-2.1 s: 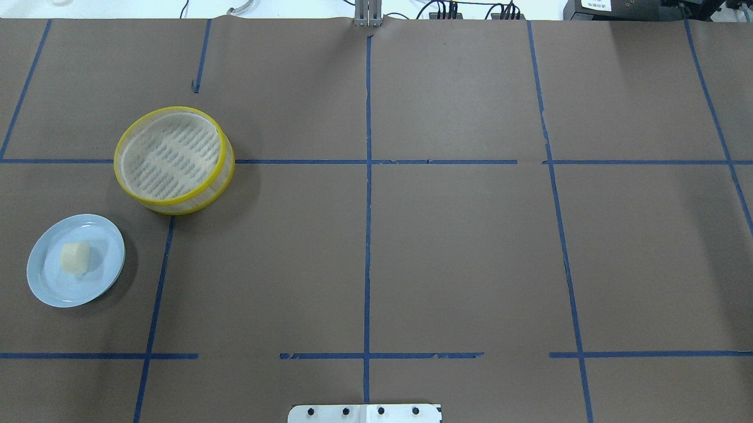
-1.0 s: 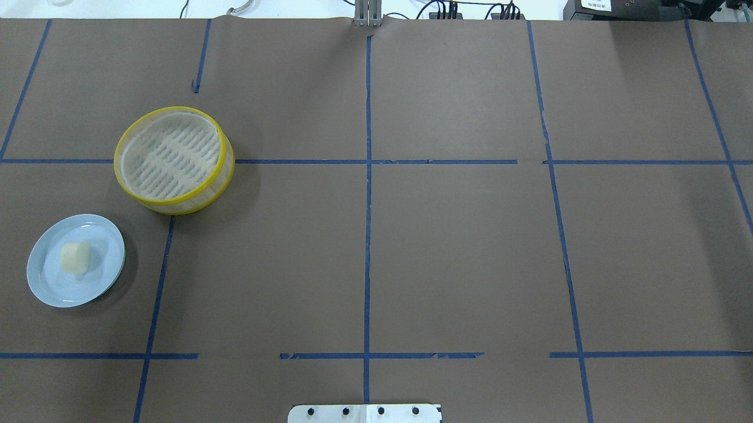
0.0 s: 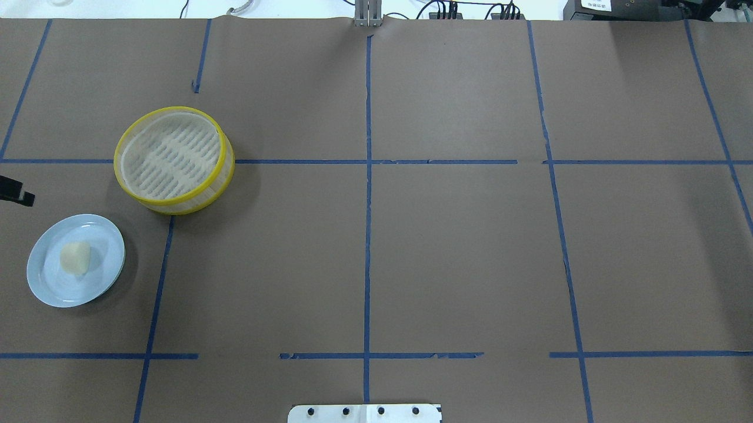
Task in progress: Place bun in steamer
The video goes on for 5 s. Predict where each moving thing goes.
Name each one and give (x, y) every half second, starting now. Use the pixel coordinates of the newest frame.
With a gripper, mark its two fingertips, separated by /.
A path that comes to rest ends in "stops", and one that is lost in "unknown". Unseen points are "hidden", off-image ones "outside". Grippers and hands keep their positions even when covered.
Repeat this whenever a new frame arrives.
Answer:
white bun: (75, 257) (75, 257) (75, 257) (75, 257) (77, 258) (78, 254) (83, 229) (104, 182) (137, 149) (156, 144) (167, 152)
robot's left gripper: outside/(26, 201) (37, 239)/(82, 235) (45, 251)/(88, 248) (57, 261)/(96, 258) (72, 263)/(90, 262) (80, 260)/(85, 259) (78, 233)/(82, 233) (105, 187)/(109, 187) (143, 147)/(147, 147) (168, 159)/(173, 159) (175, 165)/(184, 164)

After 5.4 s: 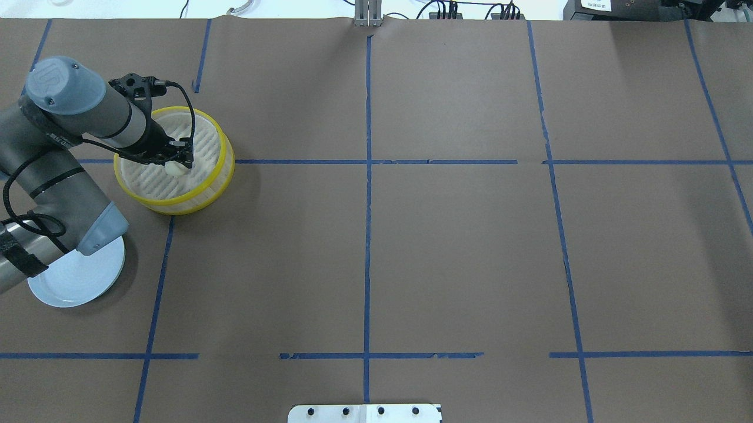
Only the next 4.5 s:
robot's left gripper: (171, 165)/(188, 164) (162, 165)/(193, 163) (154, 156)/(189, 154) (82, 119)/(122, 119) outside outside outside stops

